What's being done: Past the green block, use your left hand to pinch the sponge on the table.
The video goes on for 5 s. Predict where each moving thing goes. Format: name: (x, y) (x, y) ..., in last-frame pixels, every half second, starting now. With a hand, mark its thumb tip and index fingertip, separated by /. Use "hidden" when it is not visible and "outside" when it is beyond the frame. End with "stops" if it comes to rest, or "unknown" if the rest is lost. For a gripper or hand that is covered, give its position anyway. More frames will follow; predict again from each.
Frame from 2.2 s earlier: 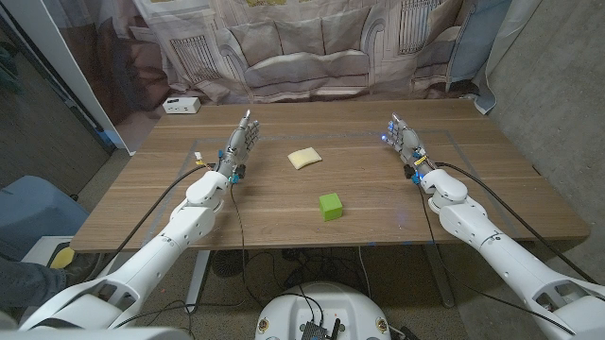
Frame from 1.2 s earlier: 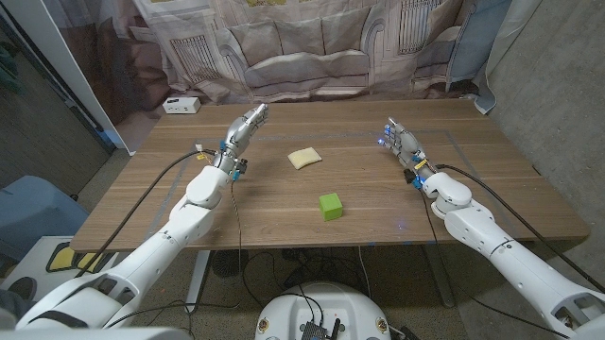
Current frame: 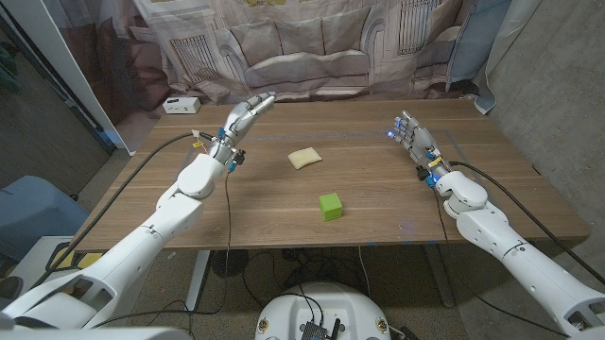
left robot hand: (274, 97)/(274, 94) (273, 98)/(272, 91) (274, 100)/(270, 89) (275, 105)/(271, 90) (276, 111)/(275, 92) (276, 118)/(279, 94) (276, 122)/(282, 96) (277, 125)/(287, 101) (278, 128)/(291, 104) (280, 129)/(296, 107) (280, 129)/(299, 112)

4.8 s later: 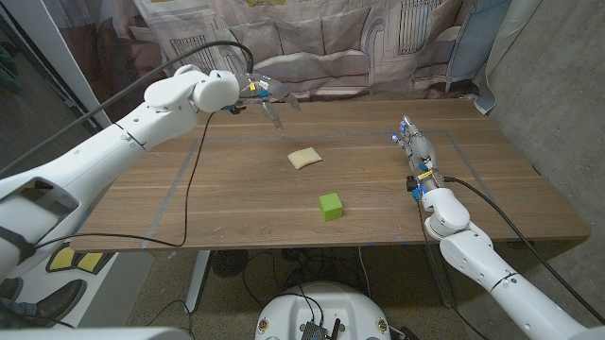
left robot hand: (281, 129)/(299, 110) (279, 130)/(301, 116) (280, 134)/(303, 119) (282, 138)/(306, 123) (282, 142)/(309, 128) (284, 146)/(311, 133) (287, 149)/(313, 136) (290, 153)/(315, 140) (292, 156)/(315, 147) stops

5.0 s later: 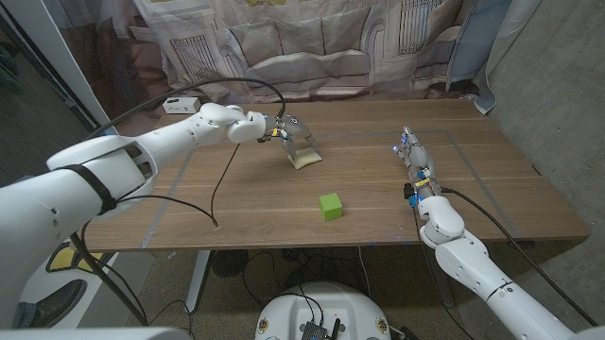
pale yellow sponge: (304, 158) (305, 158) (307, 157) (309, 157) (311, 157) (311, 157) (309, 155) (309, 149) (308, 141) (308, 137) (306, 133)
left robot hand: (295, 160)/(317, 151) (295, 162)/(314, 151) (298, 162)/(314, 152) (301, 161)/(315, 154) (304, 161)/(316, 155) (304, 161)/(315, 155) (304, 156)/(314, 153) (302, 149)/(314, 146) (302, 141)/(313, 138) (301, 136)/(312, 133) (300, 128)/(310, 129)

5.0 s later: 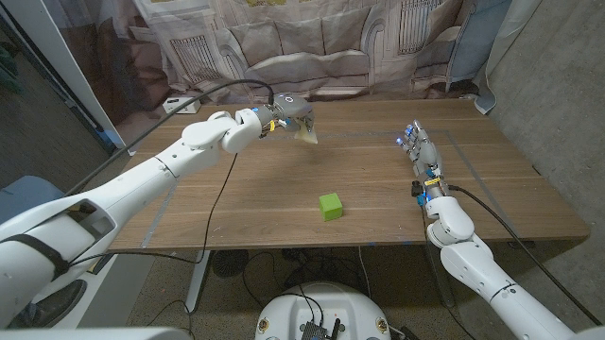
left robot hand: (300, 128)/(310, 129) (300, 127)/(310, 127) (299, 128)/(309, 129) (300, 133)/(309, 128) (301, 136)/(308, 129) (301, 137)/(309, 129) stops

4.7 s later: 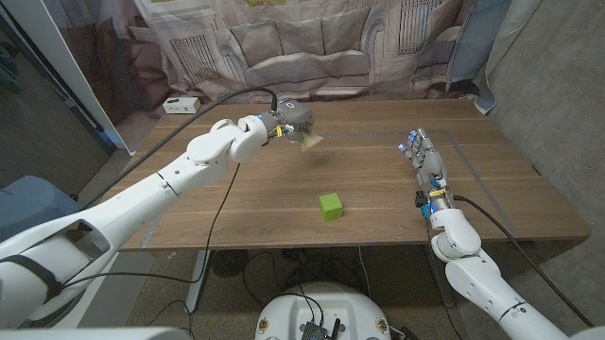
pale yellow sponge: (308, 140) (308, 142) (308, 143) (308, 141) (308, 139) (307, 139) (306, 141) (306, 144) (306, 148) (308, 150) (309, 153)
left robot hand: (302, 140)/(310, 133) (304, 142)/(311, 135) (304, 143)/(311, 136) (304, 141)/(311, 135) (305, 139)/(311, 133) (304, 140)/(310, 133) (302, 142)/(309, 134) (301, 144)/(308, 137) (302, 148)/(309, 141) (304, 151)/(310, 143) (306, 153)/(311, 145)

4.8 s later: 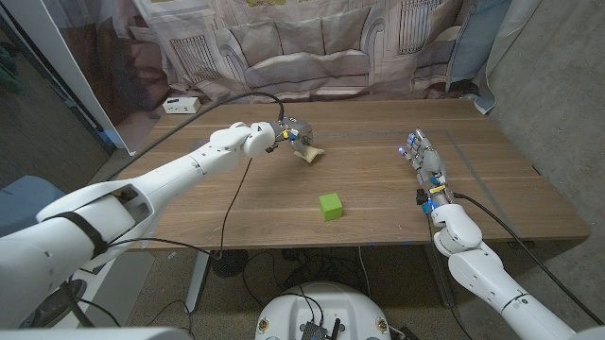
left robot hand: (305, 153)/(311, 144) (306, 154)/(312, 146) (307, 155)/(312, 147) (308, 156)/(313, 146) (311, 154)/(313, 140) (314, 153)/(313, 135) (315, 148)/(312, 129) (316, 140)/(309, 123) (317, 132)/(307, 117) (313, 128)/(302, 115) (306, 125)/(296, 115)
right robot hand: (418, 129)/(411, 136) (419, 130)/(412, 137) (420, 131)/(413, 137) (421, 131)/(414, 138) (420, 131)/(414, 137) (420, 130)/(413, 137) (419, 129)/(412, 136) (418, 128)/(410, 133) (416, 126)/(408, 131) (412, 124)/(404, 128) (407, 120)/(399, 125)

